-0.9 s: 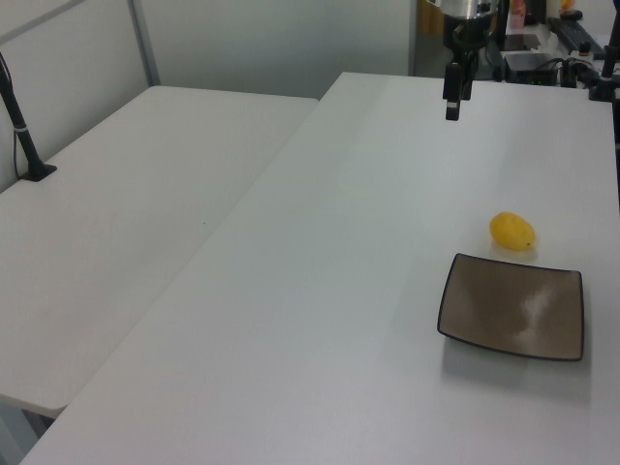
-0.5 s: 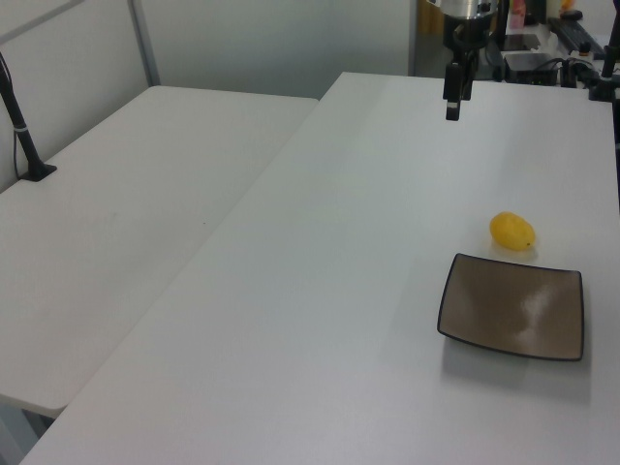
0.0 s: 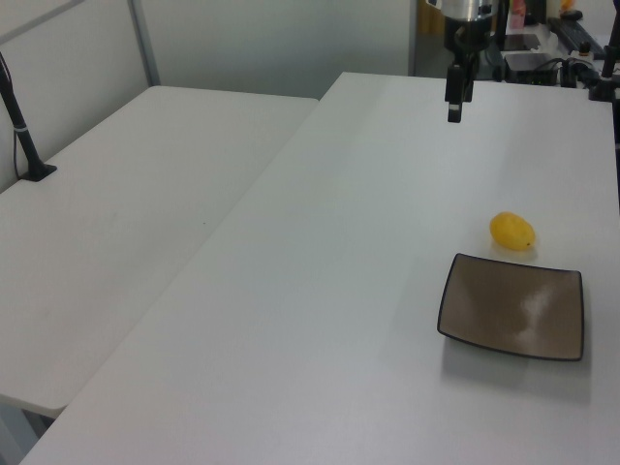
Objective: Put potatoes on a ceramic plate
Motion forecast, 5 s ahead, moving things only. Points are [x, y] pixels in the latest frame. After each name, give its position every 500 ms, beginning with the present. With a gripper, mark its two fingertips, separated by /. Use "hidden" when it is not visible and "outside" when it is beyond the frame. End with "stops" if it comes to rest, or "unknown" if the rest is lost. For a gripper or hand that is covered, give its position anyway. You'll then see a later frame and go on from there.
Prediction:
yellow potato: [512, 232] [512, 232] [512, 232] [512, 232] [512, 232] [512, 232] [512, 233] [511, 233] [510, 231] [500, 210] [496, 225]
gripper: [466, 105]/[456, 123] [488, 145]/[480, 165] [500, 189]/[475, 206] [515, 210]/[482, 225] [523, 217]/[490, 232] [527, 220]/[494, 236] [532, 231]/[506, 244] [529, 233]/[508, 244] [529, 232]/[508, 244] [520, 207]/[498, 218] [505, 212]/[484, 221]

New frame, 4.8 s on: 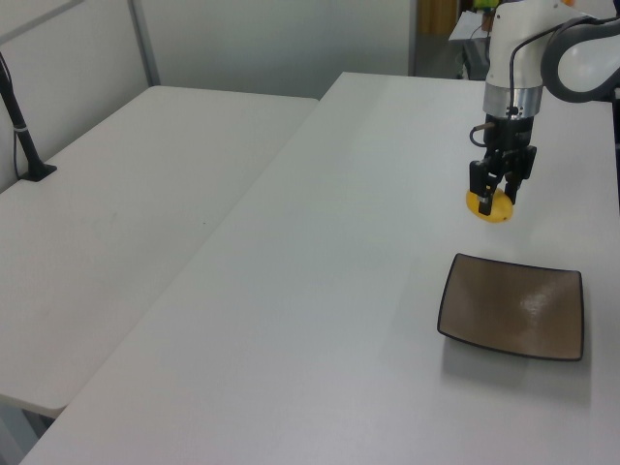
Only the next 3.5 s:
yellow potato: [489, 204] [511, 269] [525, 318] [514, 307] stops
gripper: [508, 206]/[486, 215] [508, 229]/[488, 239] [515, 234]/[491, 249] [525, 224]/[500, 243] [505, 175]/[501, 201] [484, 122]/[475, 142] [477, 99]/[465, 116] [473, 99]/[462, 116]

